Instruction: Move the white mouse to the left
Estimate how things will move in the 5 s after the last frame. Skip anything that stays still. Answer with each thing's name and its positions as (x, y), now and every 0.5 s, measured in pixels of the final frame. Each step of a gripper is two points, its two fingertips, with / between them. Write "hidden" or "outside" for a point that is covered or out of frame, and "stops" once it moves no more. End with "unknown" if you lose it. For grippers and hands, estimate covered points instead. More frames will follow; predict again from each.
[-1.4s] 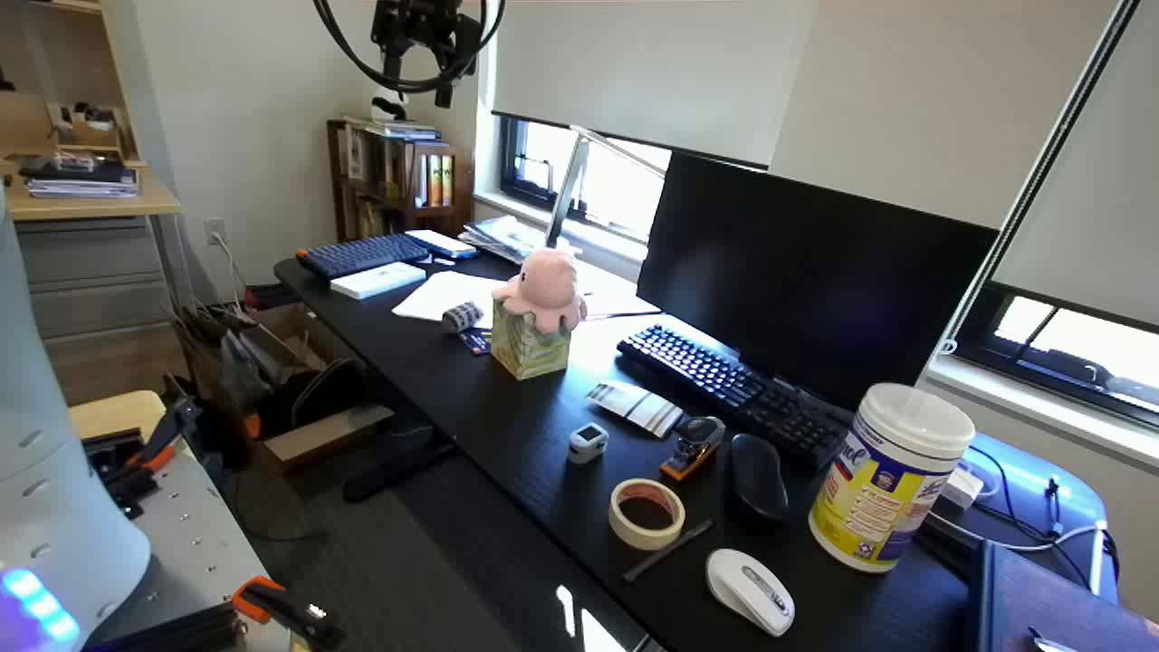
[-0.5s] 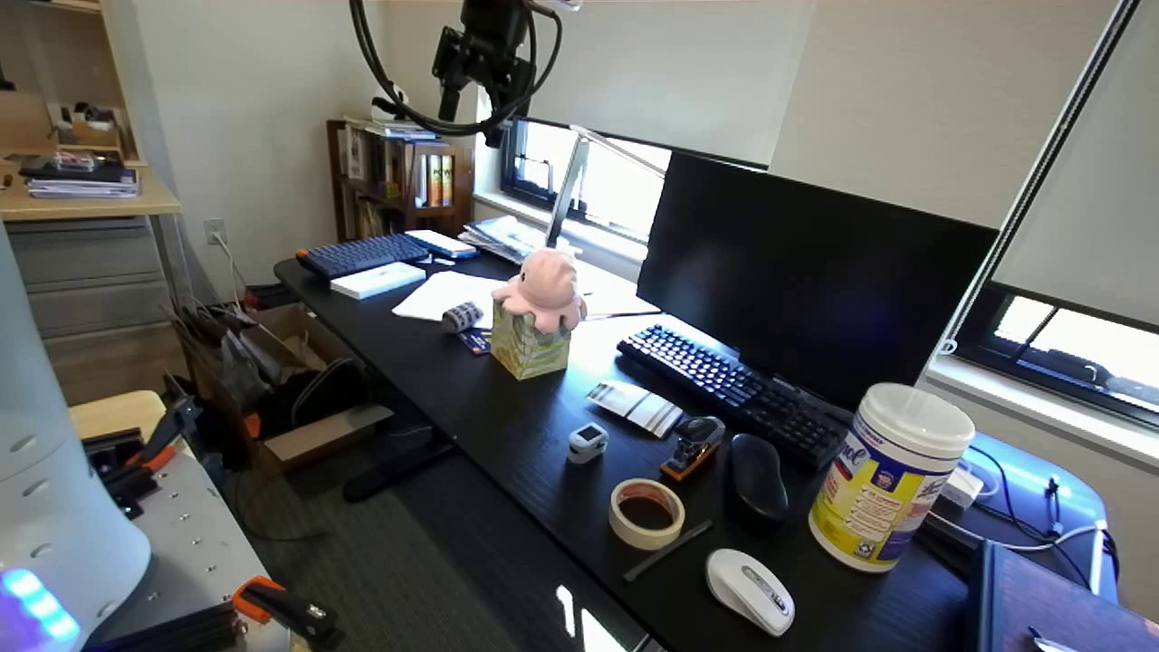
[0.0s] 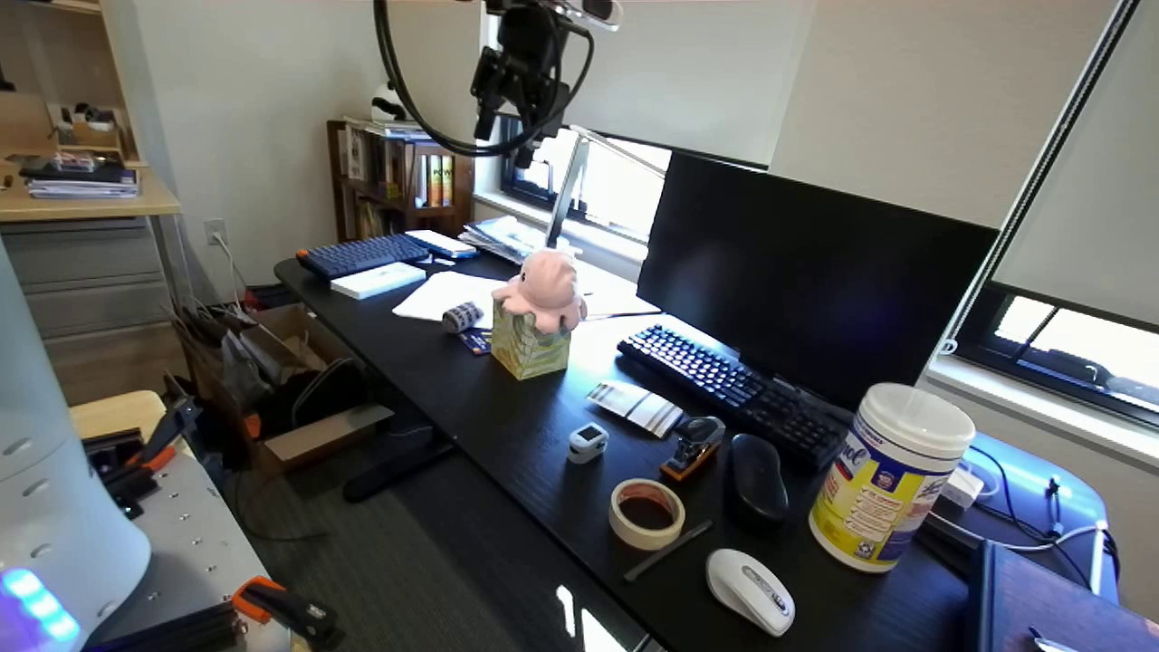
white computer mouse: (750, 590) (750, 590) (750, 590) (750, 590) (750, 590) (750, 590) (749, 585) (741, 551) (712, 451) (649, 346) (615, 301)
gripper: (519, 166)/(482, 141) (607, 290)/(585, 251) (676, 421)/(672, 367) (695, 542)/(712, 482) (728, 579)/(749, 520) (724, 594)/(745, 540) (729, 608)/(751, 563) (725, 576)/(740, 540) (706, 479)/(709, 440) (646, 365)/(635, 334) (610, 323)/(597, 295)

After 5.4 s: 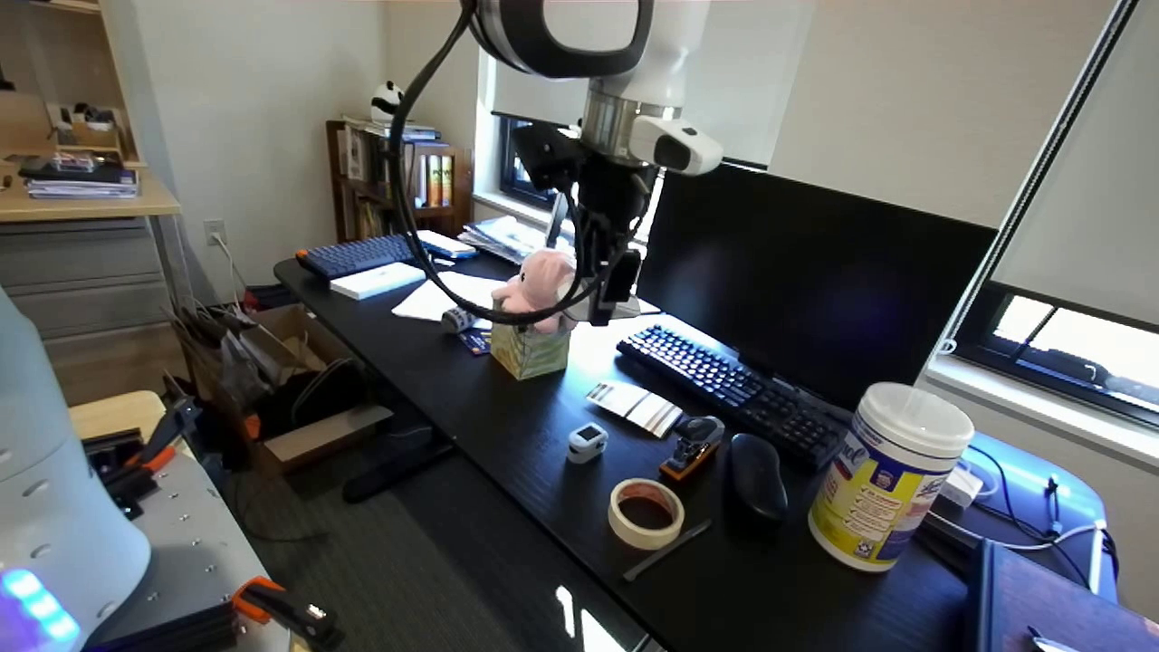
white computer mouse: (603, 304) (510, 321) (469, 330) (435, 338) (421, 331) (430, 337) (444, 336) (456, 328) (474, 331) stops
gripper: (599, 324)/(586, 296) (509, 339)/(493, 314) (447, 358)/(428, 335) (443, 358)/(422, 337) (425, 348)/(406, 332) (435, 353)/(421, 336) (447, 352)/(432, 337) (462, 342)/(445, 328) (481, 343)/(463, 331) (488, 349)/(467, 335) (477, 342)/(451, 326)

